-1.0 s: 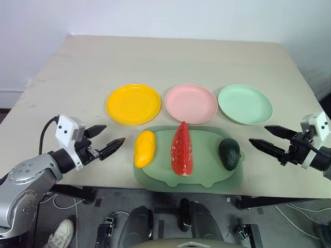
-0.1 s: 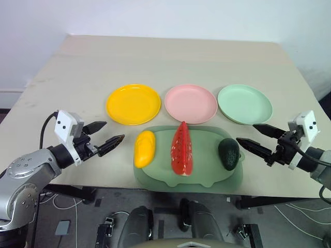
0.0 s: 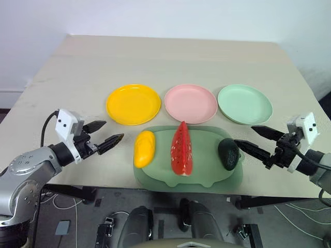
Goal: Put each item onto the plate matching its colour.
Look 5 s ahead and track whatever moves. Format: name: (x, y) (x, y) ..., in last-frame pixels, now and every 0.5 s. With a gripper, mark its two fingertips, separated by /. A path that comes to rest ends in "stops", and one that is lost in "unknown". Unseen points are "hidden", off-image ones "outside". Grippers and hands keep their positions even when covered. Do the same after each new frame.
dark green avocado: (229, 154) (229, 154) (228, 153) (231, 137) (240, 114) (246, 105) (245, 103) (245, 103) (244, 103) hidden (248, 104)
red watermelon slice: (182, 150) (182, 150) (182, 150) (182, 150) (182, 150) (182, 150) (182, 150) (196, 154) (199, 126) (199, 102) (198, 99)
left gripper: (107, 121)/(124, 134) (113, 118)/(129, 130) (115, 115)/(131, 128) (111, 113)/(129, 126) (111, 112)/(129, 124) (111, 111)/(130, 123) (118, 107)/(136, 119) (118, 109)/(136, 121) (117, 109)/(134, 121) (118, 108)/(136, 121) (123, 123)/(141, 137)
right gripper: (251, 127)/(234, 140) (246, 137)/(226, 149) (232, 143)/(216, 153) (233, 131)/(220, 143) (239, 107)/(227, 118) (247, 86)/(233, 99) (196, 122)/(180, 136) (195, 142)/(186, 155) (200, 114)/(190, 126) (197, 92)/(191, 103) (210, 61)/(194, 82)

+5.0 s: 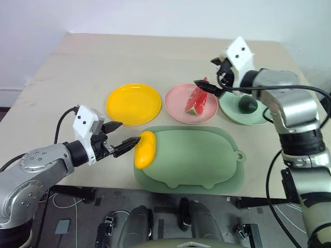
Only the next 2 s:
yellow mango: (145, 149) (147, 148) (149, 139) (151, 131) (131, 102)
left gripper: (123, 123)/(141, 137) (141, 139)/(156, 153) (144, 136)/(154, 149) (144, 129)/(155, 142) (127, 101)/(137, 111)
right gripper: (210, 61)/(194, 82) (208, 93)/(196, 117) (209, 118)/(201, 143) (210, 119)/(201, 144) (212, 128)/(202, 149)

